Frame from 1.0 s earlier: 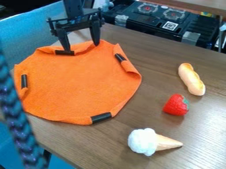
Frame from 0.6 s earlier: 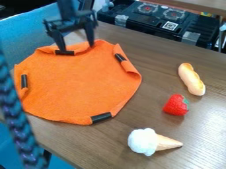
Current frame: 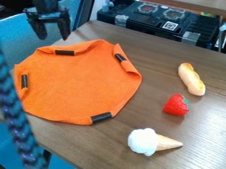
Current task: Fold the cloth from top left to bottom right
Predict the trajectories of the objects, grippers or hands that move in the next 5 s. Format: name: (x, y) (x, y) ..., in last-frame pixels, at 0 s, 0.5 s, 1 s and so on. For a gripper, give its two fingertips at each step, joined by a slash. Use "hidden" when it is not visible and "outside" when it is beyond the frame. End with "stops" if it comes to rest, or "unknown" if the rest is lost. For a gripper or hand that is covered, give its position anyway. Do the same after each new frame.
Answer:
orange cloth: (77, 82) (77, 82) (77, 82) (77, 82) (77, 82) (77, 82) (77, 82) (77, 80) (77, 81) (77, 82) (77, 88)
black robot gripper: (43, 40)/(65, 40) (45, 34)/(63, 39) (50, 38)/(66, 46) (54, 42)/(70, 53) (57, 47)/(71, 60) (61, 49)/(72, 60) (66, 50)/(71, 55) (68, 44)/(71, 47) (66, 46)/(68, 49) (63, 56)/(66, 60) (65, 90)/(67, 93)

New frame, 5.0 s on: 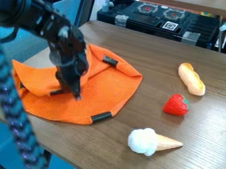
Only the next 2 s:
orange cloth: (77, 88) (77, 89) (76, 90) (79, 92) (82, 94)
black robot gripper: (65, 90)/(67, 93) (65, 95)/(68, 98) (72, 97)/(75, 101) (80, 107)/(83, 110) (84, 116)/(87, 119)

